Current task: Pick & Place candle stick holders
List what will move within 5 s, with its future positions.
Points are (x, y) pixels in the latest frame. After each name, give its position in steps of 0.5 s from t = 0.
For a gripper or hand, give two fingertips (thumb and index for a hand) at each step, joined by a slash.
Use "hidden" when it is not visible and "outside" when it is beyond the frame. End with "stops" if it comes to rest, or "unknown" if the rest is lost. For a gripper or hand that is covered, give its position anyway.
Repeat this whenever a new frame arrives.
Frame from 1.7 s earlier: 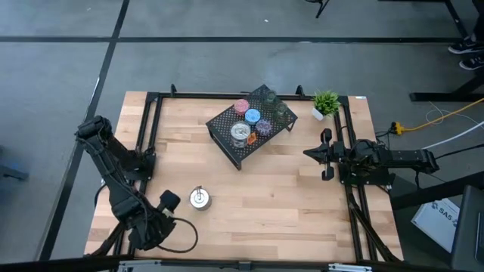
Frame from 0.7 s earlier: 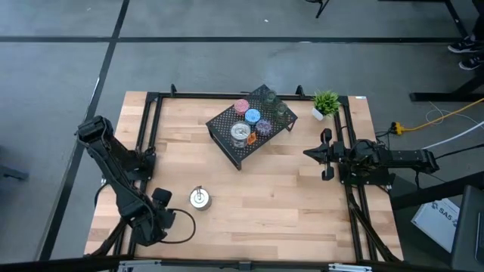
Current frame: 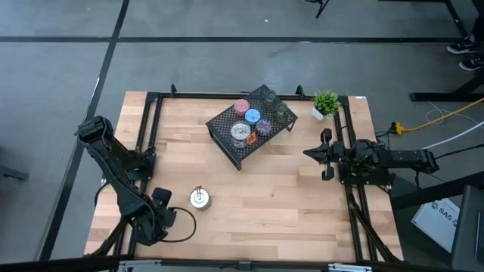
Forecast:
clear glass candle holder: hidden hidden hidden hidden (182, 203) (190, 185) (200, 154) (209, 122) (221, 96) (236, 79) (249, 79)
robot's left gripper: (164, 213)/(158, 227) (163, 215)/(159, 226) (163, 215)/(159, 225) (170, 208)/(168, 218) (176, 200)/(175, 209) (184, 176)/(186, 184) (193, 145)/(196, 152) (200, 112)/(204, 119) (211, 87)/(217, 94) (229, 72)/(234, 78) (241, 73)/(245, 79)

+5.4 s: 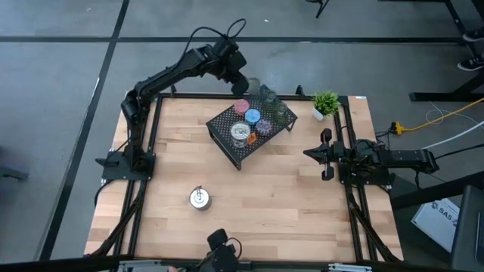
clear glass candle holder: (253, 86) (255, 90) (257, 93) (257, 95) (257, 95) (254, 95) (241, 92) (228, 88) (214, 93) (200, 108) (198, 113)
human hand: (178, 270)/(169, 267) outside outside outside outside (188, 270)/(180, 267) (178, 270)/(166, 263) (167, 269)/(152, 260) (160, 268)/(141, 257) stops
robot's left gripper: (245, 78)/(249, 85) (248, 83)/(251, 89) (248, 86)/(251, 92) (249, 89)/(252, 95) (249, 89)/(252, 96) (248, 88)/(251, 94) (248, 83)/(251, 89) (226, 73)/(230, 79) (209, 85)/(214, 90) (196, 102)/(201, 107) (194, 108)/(199, 113)

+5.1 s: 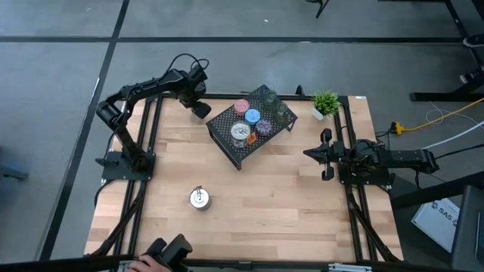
human hand: (161, 267)/(141, 257) (161, 265)/(140, 255) (155, 256)/(131, 249) (150, 258)/(126, 249) (117, 270)/(102, 269) outside outside outside outside outside outside
robot's left gripper: (195, 108)/(200, 112) (193, 109)/(199, 113) (188, 105)/(194, 109) (185, 102)/(193, 106) (181, 95)/(193, 100) (175, 107)/(187, 111) (179, 110)/(191, 114) (176, 113)/(189, 116) (182, 113)/(195, 118) (180, 108)/(196, 113) (183, 103)/(199, 108)

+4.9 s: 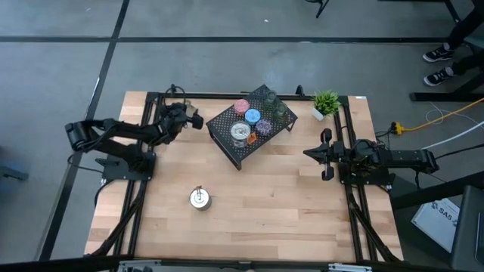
clear glass candle holder: (190, 112) (190, 112) (189, 111) (189, 110) (188, 110) (188, 110) (191, 107) (202, 96) (213, 84) (226, 75) (244, 77)
robot's left gripper: (183, 104)/(198, 109) (182, 101)/(197, 105) (183, 101)/(195, 104) (185, 100)/(197, 103) (185, 99)/(195, 101) (186, 99)/(194, 101) (187, 99)/(194, 100) (195, 84)/(202, 87) (205, 66)/(212, 70) (222, 59)/(229, 65) (245, 62)/(250, 68)

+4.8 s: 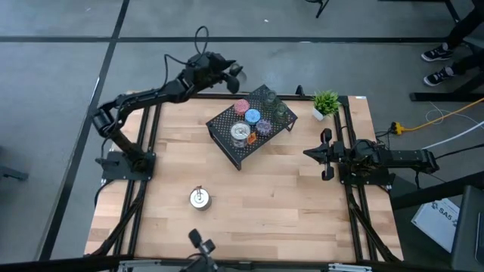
clear glass candle holder: (238, 76) (253, 79) (258, 88) (258, 90) stops
robot's left gripper: (236, 61)/(242, 66) (253, 65)/(258, 72) (260, 77)/(264, 84) (260, 80)/(264, 87) (260, 79)/(264, 86) (261, 80)/(264, 87) (262, 81)/(265, 88) (262, 81)/(266, 89) (261, 78)/(266, 89) (256, 77)/(260, 86) (250, 80)/(252, 84)

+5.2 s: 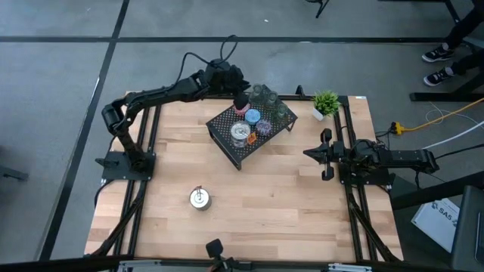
robot's left gripper: (249, 83)/(250, 85) (249, 86)/(249, 86) (251, 93)/(251, 93) (256, 97)/(256, 97) (255, 88)/(255, 88) (255, 87)/(255, 88) (257, 87)/(257, 87) (258, 85)/(258, 86) (257, 92)/(257, 92) stops

